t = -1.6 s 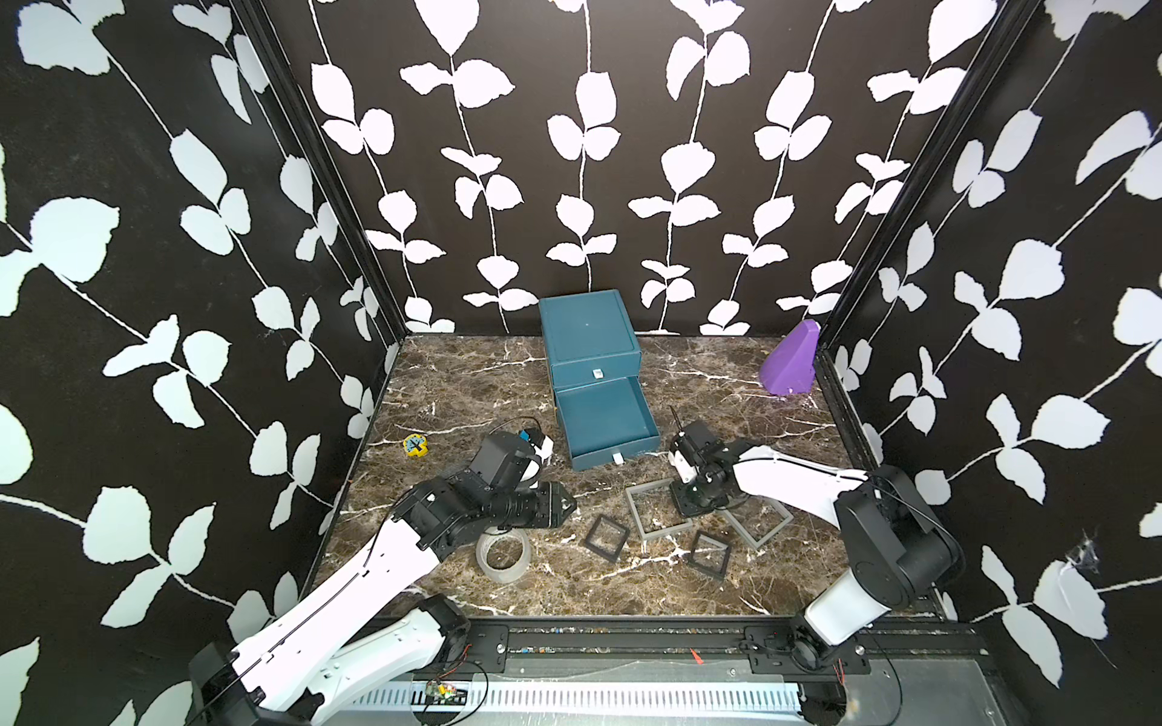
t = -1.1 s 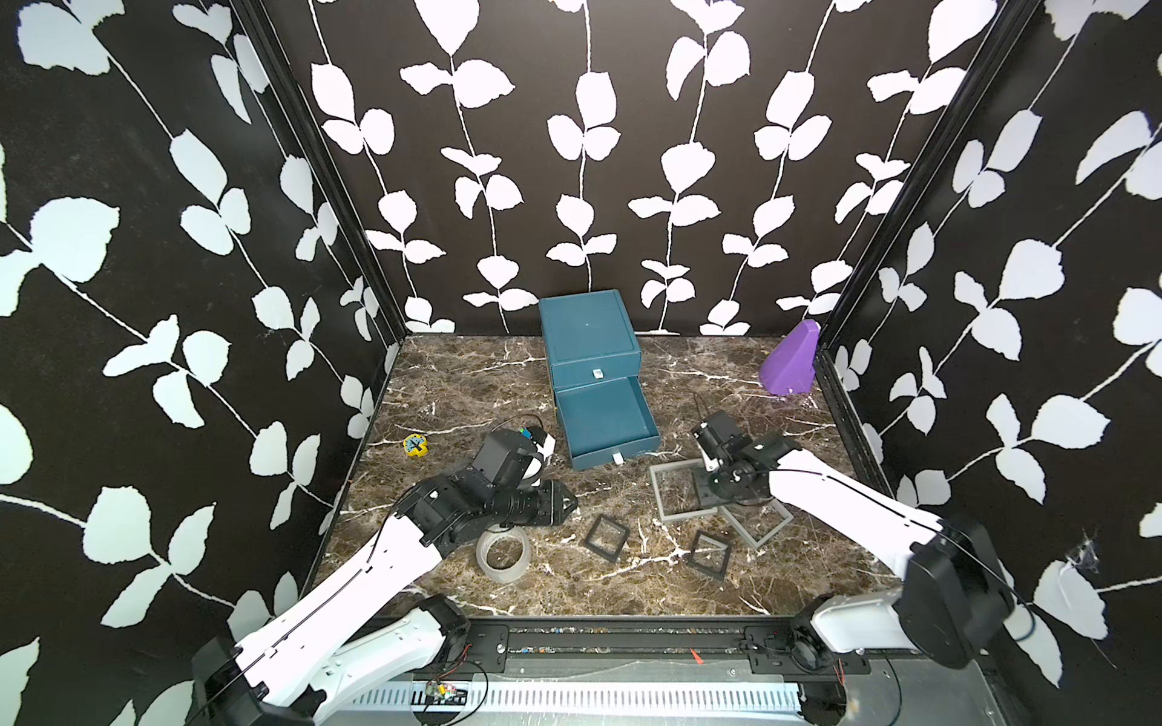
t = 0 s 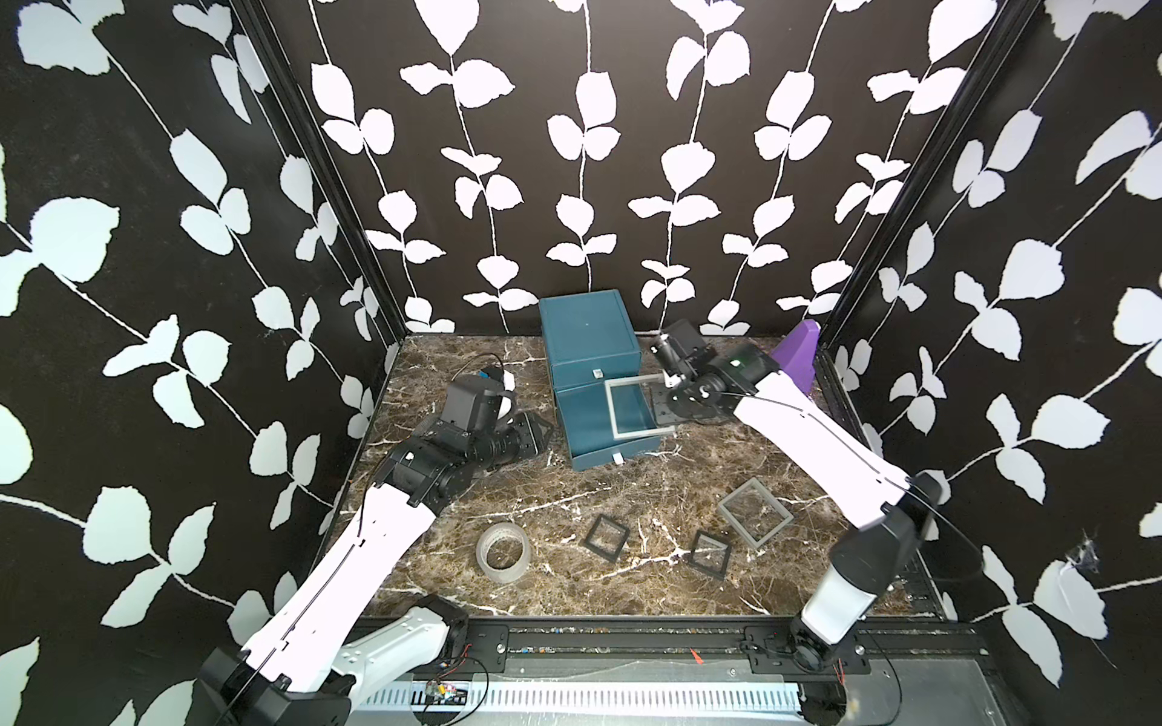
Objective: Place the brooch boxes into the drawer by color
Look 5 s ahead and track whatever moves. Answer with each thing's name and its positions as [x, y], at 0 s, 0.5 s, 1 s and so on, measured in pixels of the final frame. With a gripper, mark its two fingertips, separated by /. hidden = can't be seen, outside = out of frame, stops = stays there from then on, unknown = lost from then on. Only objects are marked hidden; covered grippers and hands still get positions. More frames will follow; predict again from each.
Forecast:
white square brooch box: [639, 407] [620, 411] [607, 414] [605, 417] [606, 421] hidden hidden hidden hidden hidden hidden
white square brooch box: [755, 514] [755, 514] [755, 514] [755, 514] [755, 514] [755, 514] [755, 514] [755, 513] [754, 512] [755, 511] [739, 480]
robot's left gripper: [535, 434]/[552, 428] [534, 430]/[552, 424] [537, 429]/[554, 422] [538, 429]/[555, 423] [539, 427]/[556, 421] [560, 428]/[578, 424] [624, 461]/[641, 466] [649, 476]/[665, 485] [649, 476]/[665, 484] [648, 474]/[664, 483] [637, 460]/[653, 466]
robot's right gripper: [665, 411]/[668, 411] [639, 410]/[642, 410] [630, 416]/[633, 416] [628, 417]/[631, 417] [621, 418]/[633, 415] [648, 404]/[665, 404] [765, 484]/[782, 496] [771, 528]/[786, 542] [768, 530]/[778, 541] [772, 537]/[775, 539] [778, 496]/[780, 498]

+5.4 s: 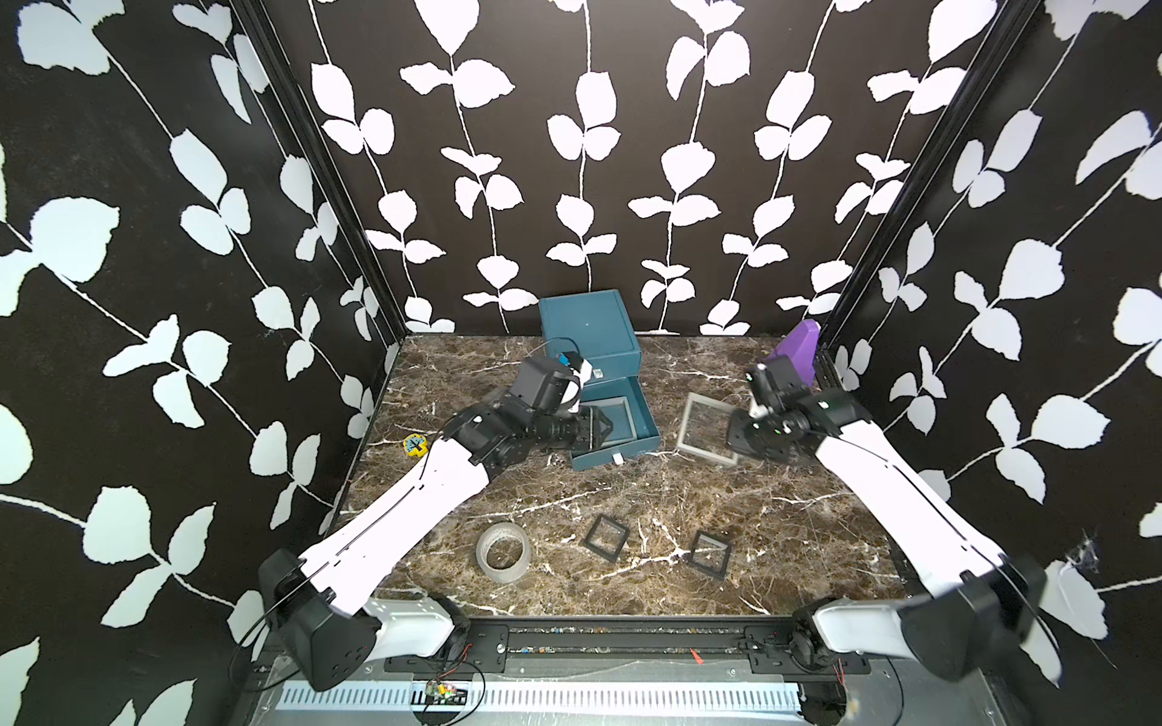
white square brooch box: [606, 421] [606, 421] [606, 421] [606, 421] [606, 421] [606, 421] [606, 421] [606, 421] [606, 421] [608, 414] [601, 396]
white square brooch box: [710, 428] [641, 401] [611, 410] [606, 418] [605, 421] [605, 421] [605, 421] [605, 421] [605, 421] [608, 410] [601, 393]
teal drawer with white pull tab: [606, 423] [606, 423] [606, 423] [606, 423] [606, 423] [606, 423] [606, 423] [606, 423] [606, 423] [610, 414] [602, 394]
robot's left gripper: [595, 427]/[612, 427] [538, 422]/[556, 416] [530, 420]/[547, 412] [532, 421]/[548, 413] [532, 421]/[549, 414] [532, 422]/[550, 413] [530, 408]/[554, 397] [528, 369]/[553, 355] [542, 359]/[561, 351] [549, 356]/[562, 351] [552, 355]/[563, 351]
robot's right gripper: [734, 443]/[737, 444] [664, 409]/[667, 409] [634, 414]/[637, 413] [629, 420]/[632, 420] [627, 421]/[629, 420] [621, 419]/[637, 415] [636, 404]/[653, 405] [650, 456]/[661, 465] [637, 451]/[643, 460] [631, 444]/[634, 451] [619, 414]/[622, 420]

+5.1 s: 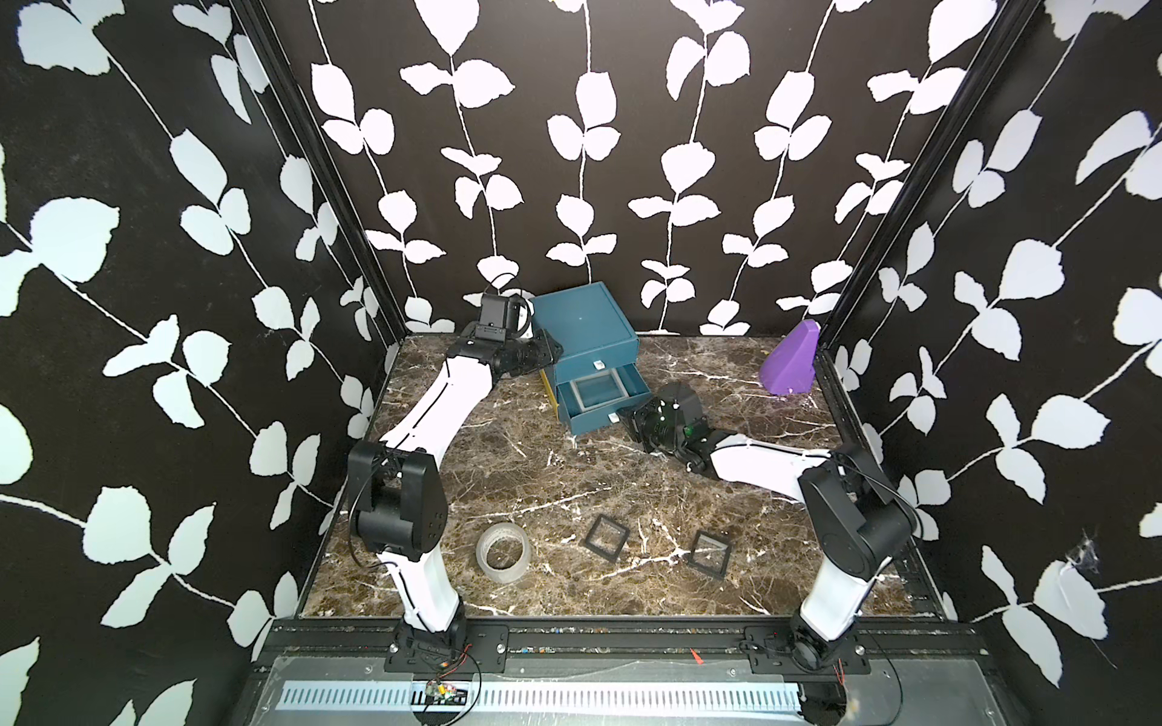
teal drawer with white pull tab: [599, 388] [591, 372] [586, 362] stops
teal drawer with white pull tab: hidden hidden [584, 380] [583, 379] [583, 379] [583, 379] [583, 379] [583, 379] [583, 379] [594, 402] [608, 427]
robot's right gripper: [618, 410]/[620, 416] [602, 392]/[604, 397] [596, 382]/[598, 387] [594, 382]/[596, 390] [601, 401]/[606, 417] [600, 408]/[603, 420] [598, 400]/[601, 413] [596, 396]/[598, 405] [595, 402]/[596, 402] [612, 423]/[612, 424] [627, 453]/[627, 454]

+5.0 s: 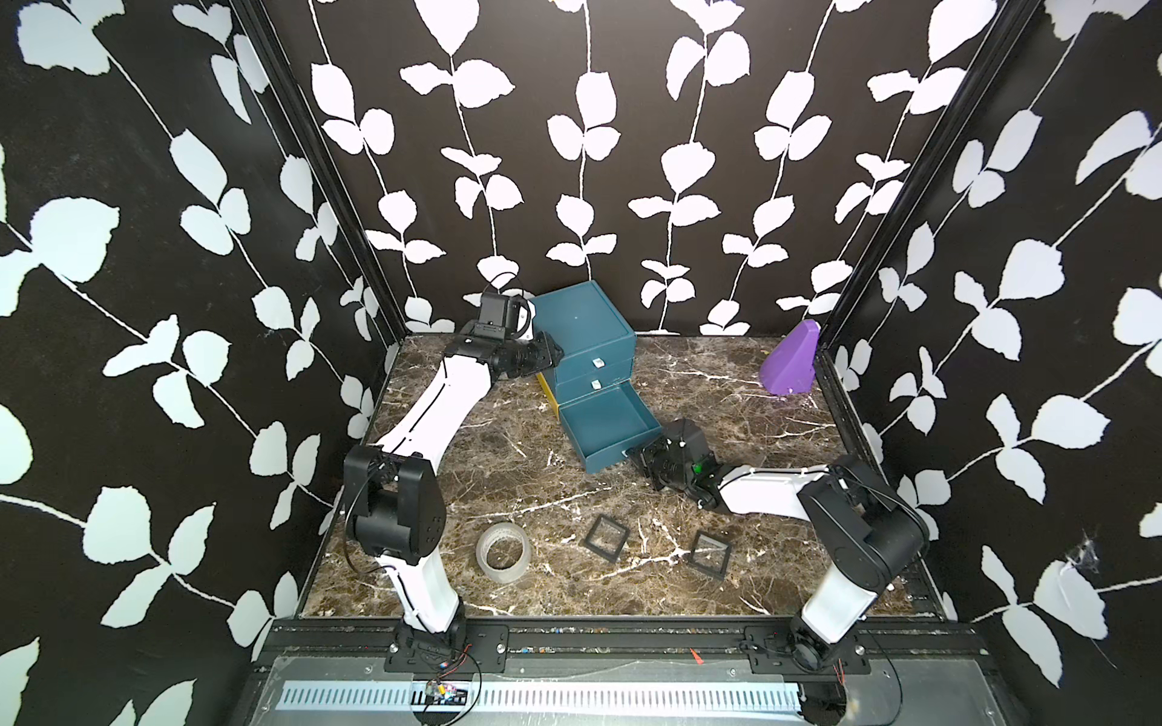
black square brooch box: [606, 537] [606, 537] [606, 537] [606, 537] [606, 537] [606, 537] [606, 537] [606, 539] [608, 537] [610, 505] [611, 440]
robot's left gripper: [549, 358]/[563, 353] [540, 363]/[567, 354] [520, 384]/[550, 378] [530, 496]/[556, 491] [521, 525]/[547, 519] [523, 522]/[548, 516] [524, 519]/[549, 513] [525, 518]/[550, 512] [525, 517]/[550, 512] [527, 498]/[551, 492] [534, 465]/[558, 459]
robot's right gripper: [627, 453]/[627, 454] [635, 454]/[643, 472] [630, 434]/[646, 439] [621, 508]/[633, 502] [613, 531]/[626, 520] [609, 526]/[618, 518] [607, 539]/[626, 521] [601, 559]/[627, 522] [606, 557]/[623, 529] [603, 511]/[627, 489] [597, 449]/[627, 439]

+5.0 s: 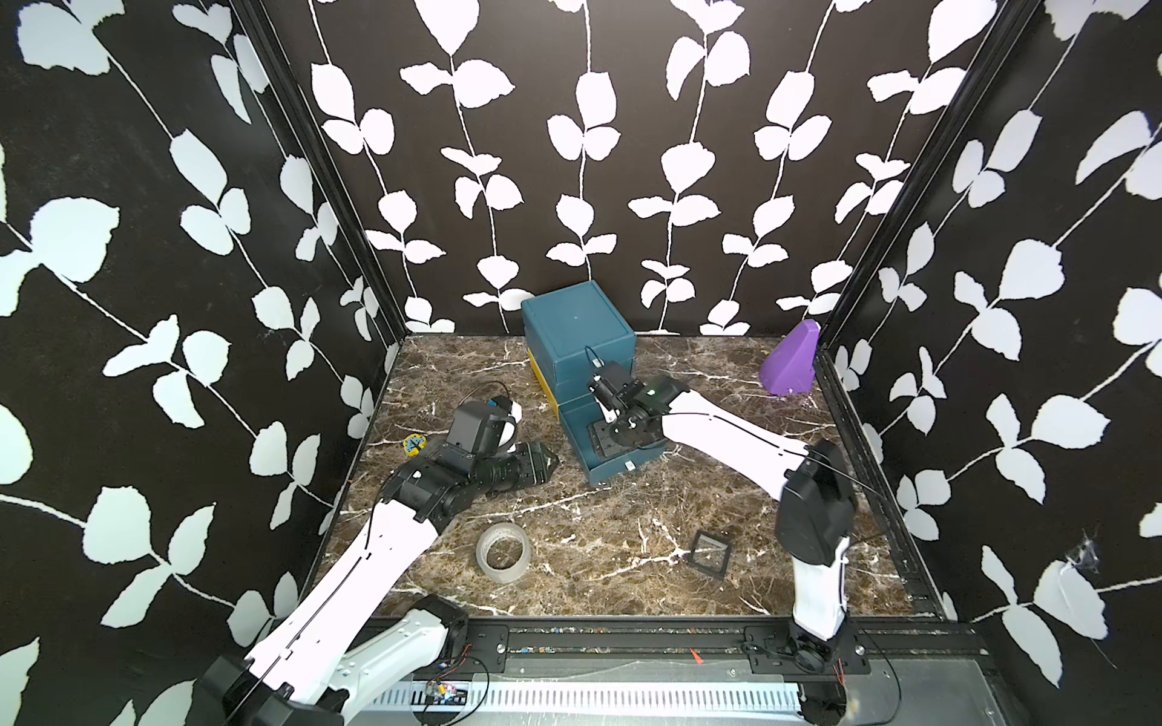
black square brooch box: [708, 555] [708, 555] [708, 555] [708, 555] [708, 555] [708, 555] [709, 555] [683, 508] [652, 454] [631, 428] [626, 435]
robot's left gripper: [534, 467]/[557, 460] [537, 460]/[560, 453] [538, 460]/[561, 452] [546, 458]/[570, 453] [588, 484]/[610, 488] [596, 491]/[618, 497] [596, 490]/[618, 496] [594, 482]/[617, 486] [548, 444]/[572, 436] [537, 437]/[560, 426] [538, 436]/[561, 424]
robot's right gripper: [597, 448]/[627, 438] [591, 456]/[620, 447] [583, 462]/[619, 452] [607, 432]/[651, 428] [701, 519]/[751, 538] [694, 533]/[740, 557] [691, 551]/[729, 572] [678, 504]/[710, 517] [628, 430]/[660, 429] [617, 438]/[646, 431] [614, 443]/[642, 434]

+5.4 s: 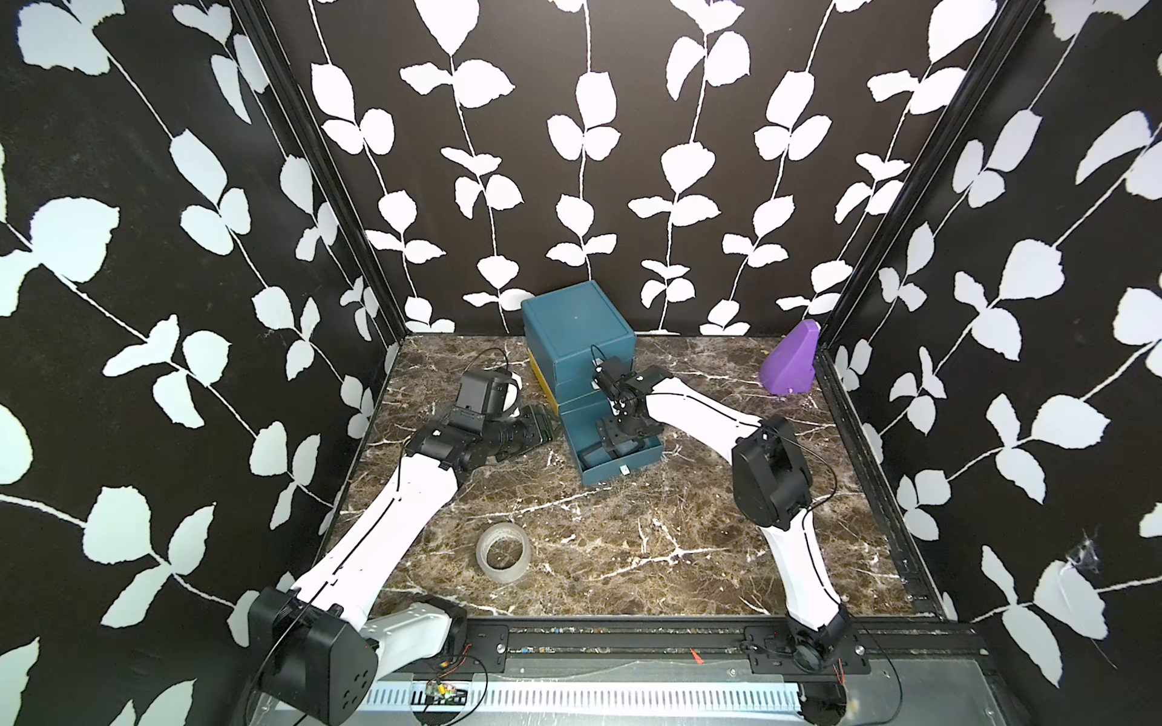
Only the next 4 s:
black square brooch box: [596, 456] [596, 456] [596, 456] [596, 454] [593, 442] [586, 428] hidden hidden hidden
black square brooch box: [621, 441] [622, 442] [623, 443] [622, 440] [618, 426] [612, 412] hidden hidden hidden
teal drawer with white pull tab: [608, 437] [608, 437] [608, 437] [608, 435] [605, 424] [593, 401] [583, 380] stops
robot's left gripper: [538, 435]/[561, 424] [536, 415]/[560, 403] [535, 370]/[558, 356] [540, 347]/[561, 338] [544, 350]/[561, 346] [545, 350]/[561, 347] [546, 351]/[562, 348] [529, 362]/[559, 354] [450, 396]/[500, 383]
robot's right gripper: [608, 443]/[642, 432] [621, 421]/[650, 421] [646, 471]/[657, 485] [630, 469]/[636, 482] [627, 447]/[632, 458] [608, 418]/[612, 427] [595, 397]/[598, 406] [615, 385]/[630, 414] [732, 381]/[778, 402]

